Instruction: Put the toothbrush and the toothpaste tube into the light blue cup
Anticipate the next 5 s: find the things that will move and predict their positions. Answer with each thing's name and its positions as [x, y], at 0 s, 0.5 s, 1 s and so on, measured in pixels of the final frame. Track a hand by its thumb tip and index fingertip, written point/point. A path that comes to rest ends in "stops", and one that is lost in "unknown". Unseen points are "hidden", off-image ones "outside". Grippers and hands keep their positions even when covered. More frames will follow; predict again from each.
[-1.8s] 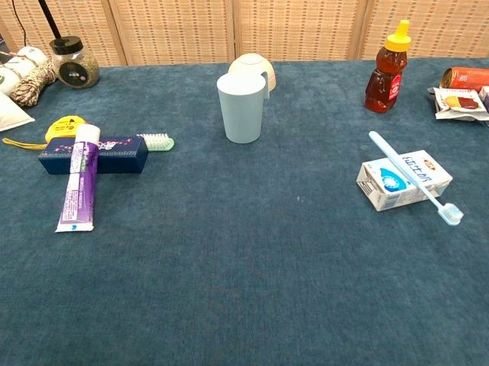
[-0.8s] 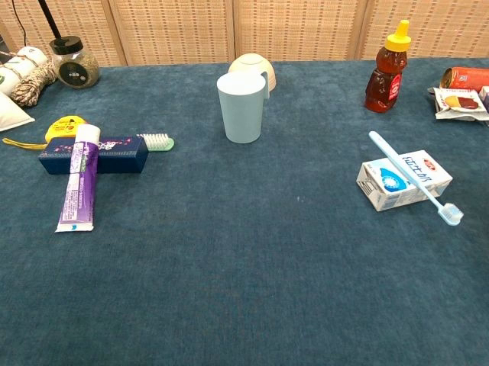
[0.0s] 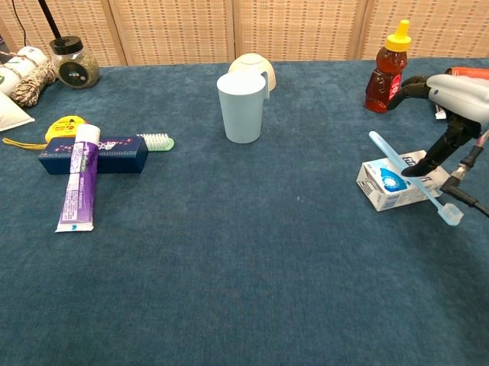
light blue toothbrush: [415, 178] [415, 178] [415, 177] [415, 176] [415, 178] [415, 178] [418, 171] [416, 164] [408, 143] [392, 116] [341, 41]
right robot hand: [403, 173]/[388, 108] [410, 176]/[401, 124] [414, 179]/[410, 138] [410, 182]/[410, 147] [407, 185]/[407, 153] [402, 184]/[400, 156] [398, 174]/[398, 156] [393, 168]/[397, 155] [390, 148]/[391, 134] [378, 121]/[378, 108] [325, 37]/[329, 30]

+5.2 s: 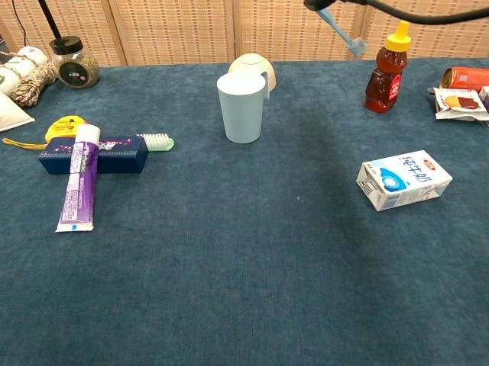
light blue toothbrush: [324, 12] [258, 11] [196, 32] [198, 43] [211, 51] [233, 71] [250, 79] stops
right robot hand: [306, 5]/[312, 0] [242, 1]/[249, 0] [181, 26]/[188, 13] [184, 35]/[190, 22] [201, 47]/[206, 36] [231, 51]/[227, 44] [244, 35]/[236, 28] [324, 2]/[319, 2] outside outside outside

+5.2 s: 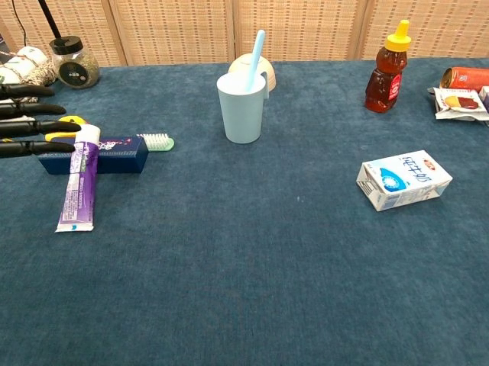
purple toothpaste tube: [81, 178] [81, 178] [81, 178] [83, 180] [86, 171] [107, 90] [147, 32] [193, 17] [218, 28] [231, 47] [240, 64]
left robot hand: [0, 174]/[74, 148] [35, 191]/[123, 175] [58, 200]/[143, 189] [68, 199]/[118, 197] [74, 193]/[113, 187] [108, 113]/[125, 89] [147, 40]/[149, 16] [190, 11]/[189, 0] [218, 21]/[218, 9] [235, 45]/[234, 24] [246, 66]/[246, 47]

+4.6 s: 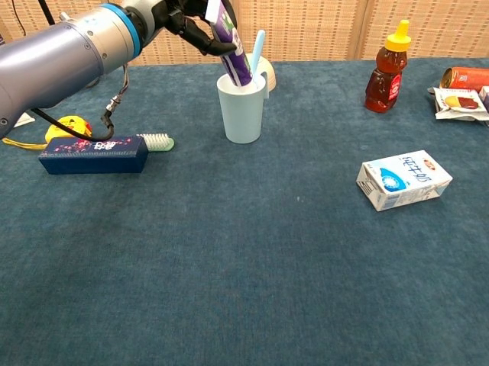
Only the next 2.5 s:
purple toothpaste tube: [232, 50] [241, 68] [242, 69] [244, 78] [245, 85] [245, 85]
left robot hand: [236, 48]/[235, 27] [248, 71]/[248, 52] [249, 71]/[253, 54] [233, 56]/[227, 24] [182, 55]/[168, 1] [27, 100]/[17, 1]

